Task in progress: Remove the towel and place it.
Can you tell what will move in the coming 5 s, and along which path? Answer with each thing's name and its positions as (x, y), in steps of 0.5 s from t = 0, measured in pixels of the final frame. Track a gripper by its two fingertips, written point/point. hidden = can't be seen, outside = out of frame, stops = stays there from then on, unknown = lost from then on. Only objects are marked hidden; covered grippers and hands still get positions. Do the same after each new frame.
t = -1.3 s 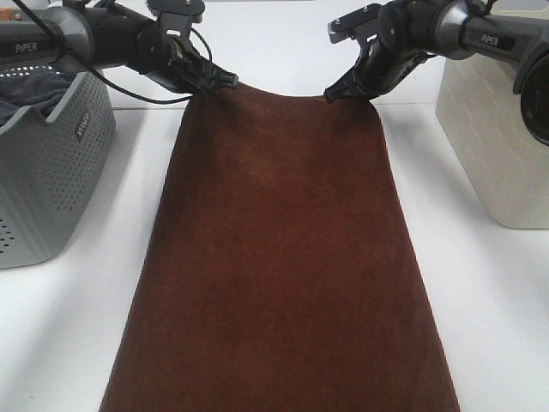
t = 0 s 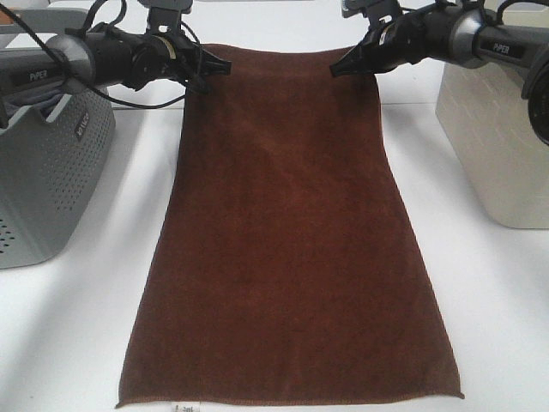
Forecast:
brown towel: (287, 250) (287, 270) stops
left gripper: (230, 69)/(230, 64) (229, 59)/(218, 43) (224, 24)/(213, 10) outside outside outside outside outside outside outside outside
right gripper: (332, 73)/(331, 68) (332, 64)/(344, 48) (339, 27)/(353, 13) outside outside outside outside outside outside outside outside

